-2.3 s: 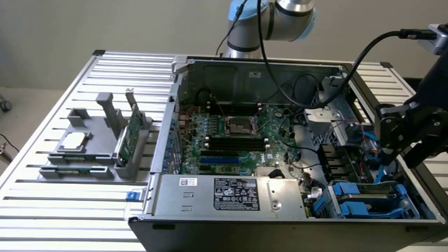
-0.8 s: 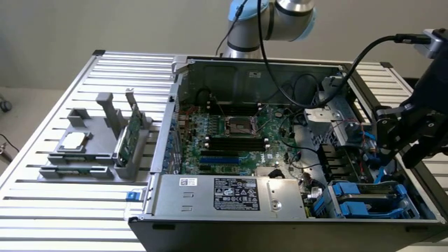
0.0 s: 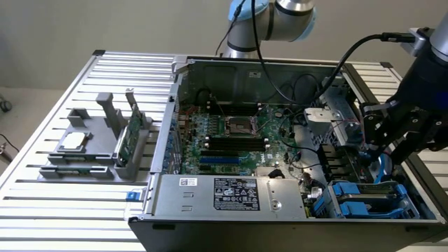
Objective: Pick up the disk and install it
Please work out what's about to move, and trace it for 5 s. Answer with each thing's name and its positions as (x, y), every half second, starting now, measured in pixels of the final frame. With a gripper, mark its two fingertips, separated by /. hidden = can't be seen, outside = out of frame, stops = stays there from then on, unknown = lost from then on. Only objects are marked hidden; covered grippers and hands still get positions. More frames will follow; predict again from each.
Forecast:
gripper: (392, 164)/(370, 161) (393, 164)/(371, 161) (394, 163)/(371, 160) (395, 164)/(372, 160) (396, 166)/(373, 161) (398, 167)/(374, 161) (400, 168)/(376, 162) (401, 171)/(377, 164) (403, 175)/(379, 167) (405, 178)/(380, 170) (405, 181)/(381, 172)

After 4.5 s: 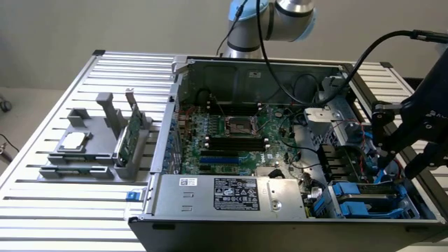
gripper: (405, 178)/(380, 170) (405, 181)/(381, 172) (397, 180)/(388, 177) (394, 181)/(390, 179) (395, 181)/(391, 180) (400, 183)/(390, 179) (400, 184)/(390, 179) (402, 183)/(391, 178) (406, 180)/(395, 174) (409, 178)/(398, 172) (405, 180)/(395, 174)

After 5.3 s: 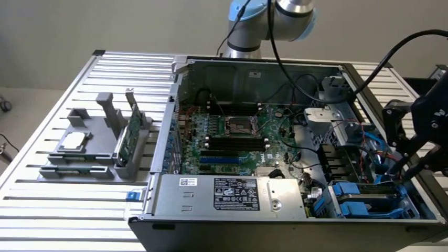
gripper: (403, 181)/(394, 175) (400, 184)/(390, 178) (397, 186)/(388, 180) (395, 188)/(386, 181) (394, 190)/(386, 183) stops

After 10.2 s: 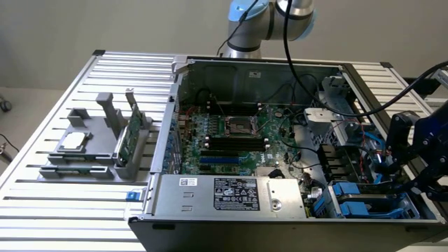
gripper: (397, 192)/(387, 180) (399, 194)/(387, 178) (397, 190)/(390, 180) (395, 186)/(392, 183) (395, 185)/(392, 181) (391, 184)/(388, 180) (383, 184)/(380, 180) (381, 184)/(378, 180) stops

